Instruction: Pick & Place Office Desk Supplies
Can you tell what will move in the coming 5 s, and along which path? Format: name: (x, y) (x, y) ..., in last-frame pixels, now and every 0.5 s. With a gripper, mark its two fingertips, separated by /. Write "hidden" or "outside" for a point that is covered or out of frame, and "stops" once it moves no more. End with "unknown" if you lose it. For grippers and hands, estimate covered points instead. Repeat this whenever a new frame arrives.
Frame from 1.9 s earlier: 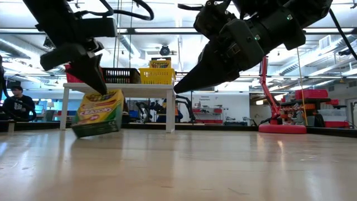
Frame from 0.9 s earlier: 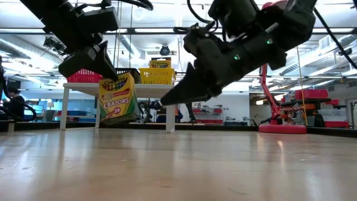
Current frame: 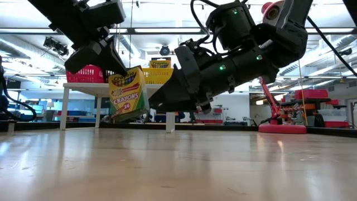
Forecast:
yellow and green Crayola crayon box: (129, 94) (131, 92) (129, 90) (125, 84) (122, 77) (120, 72) (124, 61) (131, 44) (142, 42) (152, 57) (154, 64)
robot's left gripper: (126, 73)/(126, 73) (128, 71)/(128, 71) (130, 70)/(130, 70) (127, 49)/(124, 50) (128, 56)/(121, 54) (127, 57)/(123, 55) (128, 50)/(125, 49) (127, 33)/(124, 31) (145, 29)/(143, 29) (153, 47)/(151, 48) (156, 52)/(155, 52)
robot's right gripper: (151, 101)/(159, 109) (142, 79)/(152, 90) (130, 86)/(137, 93) (129, 86)/(134, 89) (126, 76)/(130, 79) (125, 71)/(129, 74) (129, 61)/(136, 65) (178, 91)/(181, 90) (198, 87)/(198, 87) stops

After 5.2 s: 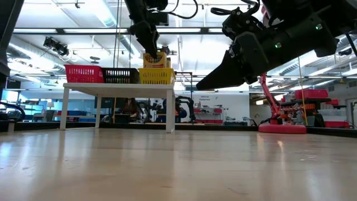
robot's left gripper: (157, 57)/(155, 57) (158, 59)/(156, 59) (162, 39)/(160, 40) (157, 37)/(157, 37) (146, 46)/(145, 46) (123, 42)/(123, 41) (110, 44)/(110, 44) (100, 40)/(100, 40) (102, 50)/(102, 50) (102, 59)/(102, 59) (102, 59)/(102, 59)
robot's right gripper: (198, 87)/(198, 87) (198, 87)/(198, 87) (198, 87)/(198, 88) (201, 92)/(201, 92) (209, 79)/(209, 79) (241, 70)/(241, 70) (265, 61)/(265, 61) (272, 57)/(272, 57) (277, 52)/(277, 52) (276, 57)/(276, 57) (277, 56)/(276, 57)

